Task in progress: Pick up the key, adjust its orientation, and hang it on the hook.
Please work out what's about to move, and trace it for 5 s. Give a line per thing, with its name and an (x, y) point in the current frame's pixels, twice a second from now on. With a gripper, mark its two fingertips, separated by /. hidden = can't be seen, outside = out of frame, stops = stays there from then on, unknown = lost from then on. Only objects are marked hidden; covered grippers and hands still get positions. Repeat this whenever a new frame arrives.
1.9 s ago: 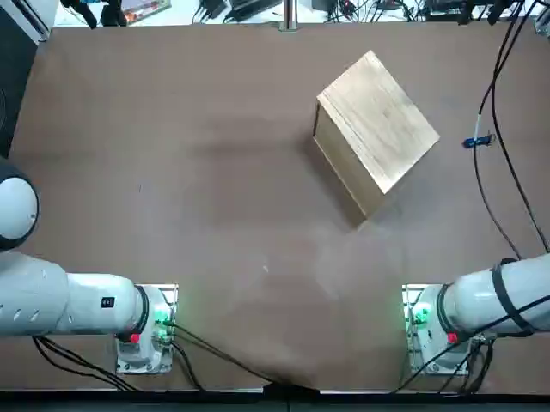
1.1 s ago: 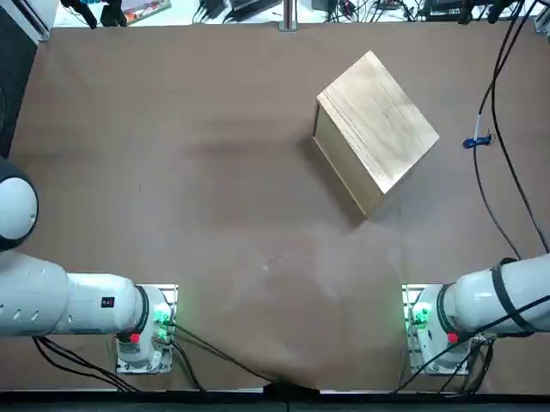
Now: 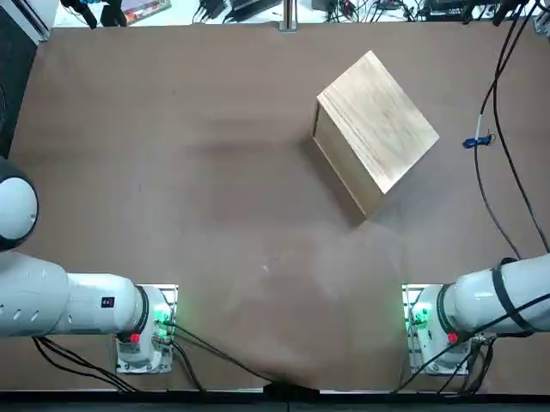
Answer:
right gripper: (464, 23)/(496, 25) (477, 19)/(508, 31) (487, 25)/(513, 42) (496, 29)/(517, 52) (503, 37)/(521, 62) (504, 50)/(520, 75) (502, 70)/(516, 95) (500, 90)/(511, 116) (492, 110)/(502, 135) (483, 119)/(492, 142) (474, 125)/(483, 148)

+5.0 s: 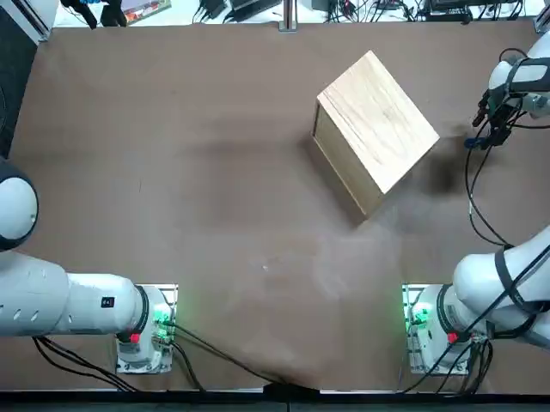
key with blue tag: (479, 142) (479, 142) (479, 142) (479, 142) (479, 142) (480, 142) (486, 147) (483, 145) (480, 144) (476, 124) (476, 105)
right gripper: (474, 125)/(483, 148) (470, 129)/(479, 153) (467, 133)/(477, 156) (466, 135)/(475, 156) (466, 137)/(474, 157) (467, 145)/(472, 155) (472, 151)/(475, 156) (469, 149)/(473, 154) (467, 147)/(470, 152) (463, 128)/(466, 132) (463, 111)/(466, 114)

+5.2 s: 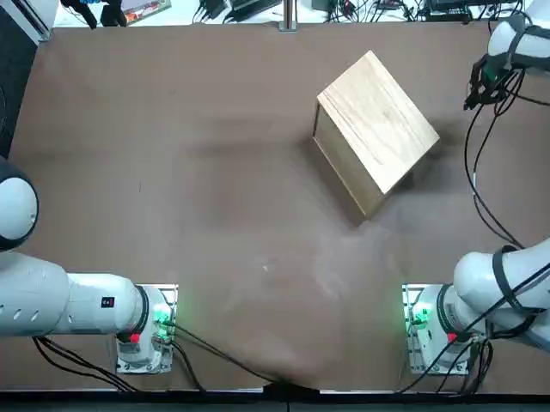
key with blue tag: (476, 99) (474, 85) (466, 70) (451, 61) (433, 58) (419, 60) (406, 62) (396, 63) (391, 65) (390, 68) (390, 71)
right gripper: (464, 106)/(467, 109) (464, 92)/(467, 97) (461, 77)/(465, 83) (449, 72)/(453, 78) (435, 71)/(440, 76) (424, 71)/(429, 76) (413, 72)/(418, 76) (403, 72)/(409, 75) (398, 74)/(403, 75) (396, 76)/(401, 77) (394, 77)/(400, 79)

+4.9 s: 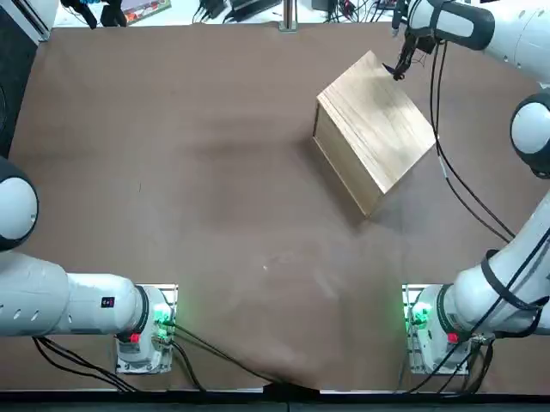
right gripper: (394, 77)/(400, 79) (394, 78)/(399, 81) (393, 78)/(398, 82) (392, 78)/(397, 82) (392, 77)/(397, 80) (394, 72)/(396, 81) (398, 63)/(397, 81) (400, 51)/(397, 71) (411, 40)/(408, 58) (429, 36)/(437, 40) (449, 30)/(473, 21)

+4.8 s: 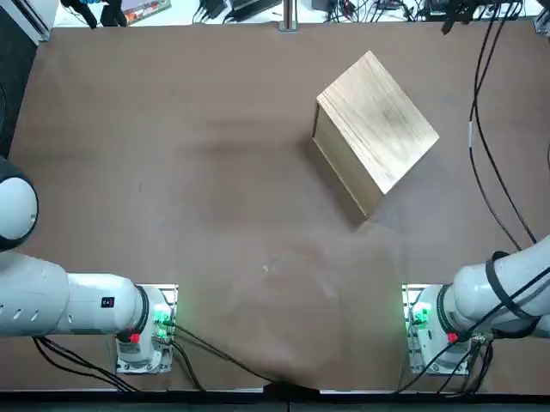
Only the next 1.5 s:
right gripper: (444, 33)/(466, 23) (459, 24)/(487, 18) (465, 24)/(496, 17) (465, 24)/(497, 20)

